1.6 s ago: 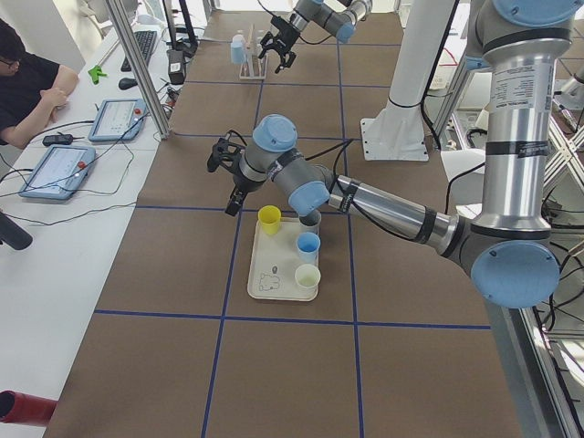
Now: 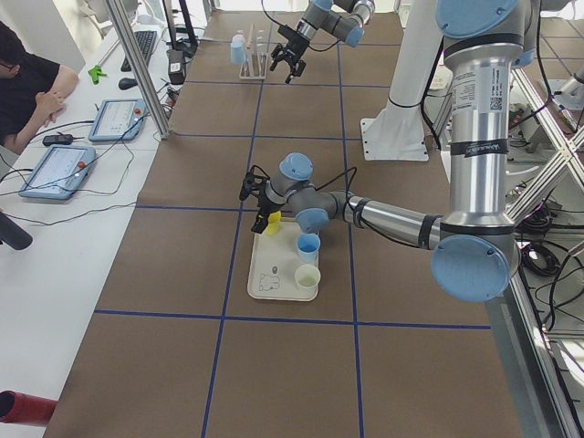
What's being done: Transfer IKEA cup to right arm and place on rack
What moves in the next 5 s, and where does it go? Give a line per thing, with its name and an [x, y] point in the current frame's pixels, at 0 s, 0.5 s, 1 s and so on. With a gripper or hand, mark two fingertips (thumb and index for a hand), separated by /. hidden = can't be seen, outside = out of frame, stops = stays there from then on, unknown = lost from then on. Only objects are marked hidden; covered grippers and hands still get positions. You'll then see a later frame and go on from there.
yellow cup: [269, 220] [269, 220] [269, 220] [269, 220] [267, 193] [264, 162] [265, 132] [274, 105] [283, 77] [287, 73] [289, 77]
robot's left gripper: [255, 230]/[262, 209] [259, 229]/[263, 217] [263, 225]/[266, 217] [266, 226]/[267, 222] [266, 221]/[266, 221] [258, 198]/[259, 197] [266, 132]/[266, 131] [281, 88]/[281, 88] [289, 82]/[289, 82] [294, 87]/[294, 86] [298, 91]/[298, 90]
robot's right gripper: [285, 87]/[270, 76] [285, 87]/[270, 76] [285, 88]/[271, 77] [285, 88]/[271, 77] [286, 89]/[272, 78] [289, 91]/[273, 81] [293, 97]/[276, 89] [298, 98]/[280, 89] [303, 98]/[283, 89] stops

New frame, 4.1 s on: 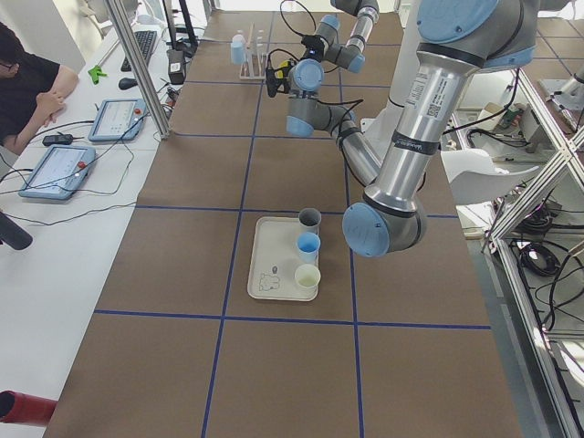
yellow cup: [286, 70] [288, 74] [290, 78] [289, 80] [288, 81] [285, 81] [279, 76] [265, 59] [252, 41] [245, 29] [242, 20]
robot's left gripper: [290, 84]/[290, 83] [296, 88]/[296, 87] [297, 92]/[297, 91] [296, 95]/[296, 94] [296, 96]/[296, 95] [294, 99]/[294, 91] [285, 116]/[286, 92] [264, 148]/[270, 125] [244, 187]/[258, 166] [244, 199]/[260, 179] [244, 200]/[260, 179]
robot's right gripper: [303, 98]/[284, 89] [304, 96]/[284, 87] [304, 96]/[284, 87] [303, 96]/[284, 88] [301, 96]/[284, 88] [299, 96]/[284, 89] [292, 95]/[279, 88] [278, 83]/[265, 74] [259, 58]/[247, 47] [249, 24]/[237, 15] outside

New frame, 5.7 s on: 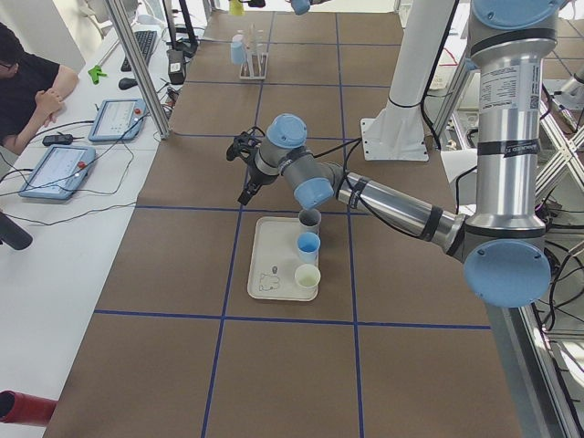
yellow cup: [236, 6] [236, 13] [236, 18] [237, 21] [238, 25] [239, 29] [240, 34] stops
robot's right gripper: [237, 7]/[226, 6] [237, 12]/[227, 12] [236, 19]/[226, 19] [237, 22]/[227, 22] [238, 24]/[229, 25] [239, 26]/[229, 27] [239, 26]/[229, 28] [240, 26]/[228, 27] [238, 23]/[225, 23] [238, 18]/[224, 13] [251, 33]/[235, 21]

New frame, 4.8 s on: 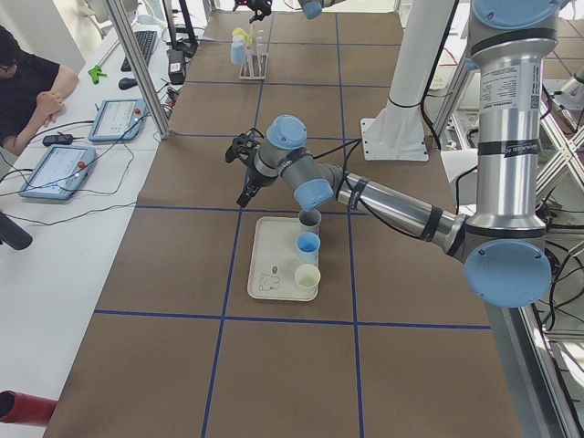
cream cup: [308, 278] [308, 278] [308, 278] [308, 278] [308, 278] [308, 278] [301, 277] [278, 273] [262, 204] [252, 133] [261, 96]
robot's left gripper: [242, 203]/[258, 182] [248, 217]/[263, 196] [269, 255]/[282, 232] [280, 293]/[291, 267] [290, 298]/[302, 273] [296, 293]/[306, 273] [300, 283]/[300, 282] [278, 287]/[279, 287] [249, 235]/[249, 234] [253, 152]/[253, 151] [271, 104]/[271, 104]
robot's right gripper: [246, 27]/[231, 17] [266, 47]/[250, 35] [285, 66]/[271, 58] [288, 69]/[273, 61] [288, 70]/[274, 62] [287, 69]/[273, 62] [287, 69]/[273, 61] [288, 70]/[273, 62] [293, 75]/[276, 69] [300, 82]/[281, 78] [307, 85]/[287, 81]

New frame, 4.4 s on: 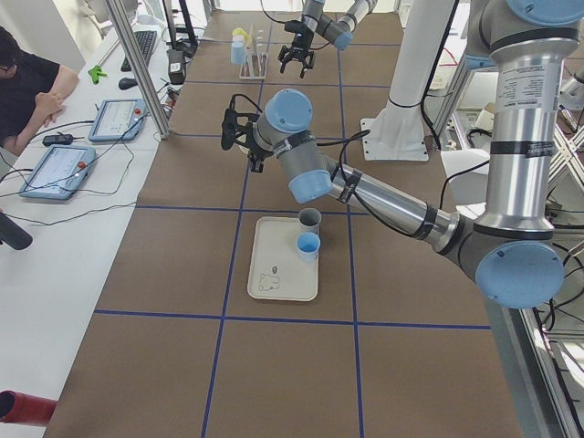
cream cup: [250, 139] [259, 102] [269, 76] [279, 75] [289, 74] [292, 78] [294, 80] [294, 80] [293, 80] [286, 73] [273, 59]
robot's left gripper: [250, 163]/[250, 162] [270, 111]/[270, 111] [282, 82]/[282, 81] [290, 76]/[290, 76] [297, 81]/[297, 80] [299, 85]/[299, 85] [300, 89]/[300, 88] [301, 89]/[301, 89] [301, 91]/[300, 84] [290, 102]/[290, 78] [268, 123]/[272, 99]
robot's right gripper: [298, 81]/[280, 77] [306, 84]/[286, 80] [309, 87]/[289, 82] [309, 87]/[289, 82] [311, 88]/[290, 83] [312, 87]/[291, 83] [312, 87]/[291, 82] [310, 88]/[292, 84] [308, 88]/[293, 84] [301, 86]/[286, 82] [279, 80]/[266, 73]

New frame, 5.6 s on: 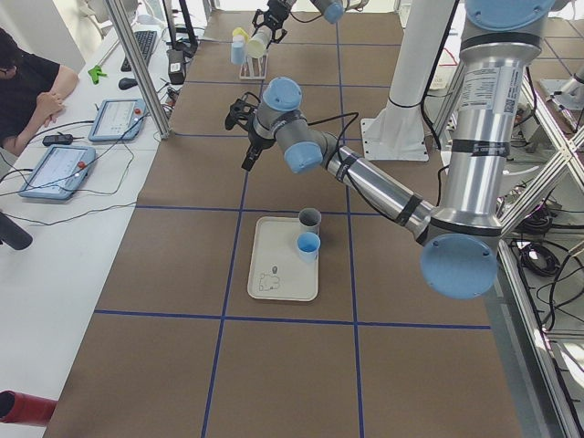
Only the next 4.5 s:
cream cup: [258, 44] [260, 19] [260, 12] [259, 18] [260, 24] [260, 30] [261, 34] [261, 39] [262, 44] [261, 45]
hand on the left: [53, 93]/[64, 105] [45, 87]/[58, 95] [29, 67]/[32, 65] [17, 51]/[9, 41] [18, 51]/[7, 41] [19, 52]/[5, 42] [18, 51]/[5, 41] [21, 51]/[16, 42] [24, 52]/[32, 44] [63, 68]/[74, 62]
hand on the right: [44, 114]/[46, 126] [43, 115]/[45, 126] [42, 116]/[45, 126] [41, 117]/[45, 126] [41, 117]/[45, 127] [41, 117]/[45, 127] [41, 117]/[45, 127] [41, 116]/[46, 127] [42, 115]/[47, 126] [38, 92]/[43, 100]
robot's left gripper: [247, 167]/[259, 144] [241, 187]/[256, 164] stops
robot's right gripper: [264, 53]/[252, 44] [262, 24]/[251, 18] [262, 10]/[251, 8] [262, 19]/[252, 18] [262, 26]/[252, 26] [263, 29]/[253, 30] [263, 31]/[253, 32] [261, 34]/[251, 35] [261, 33]/[250, 35] [260, 32]/[247, 33]

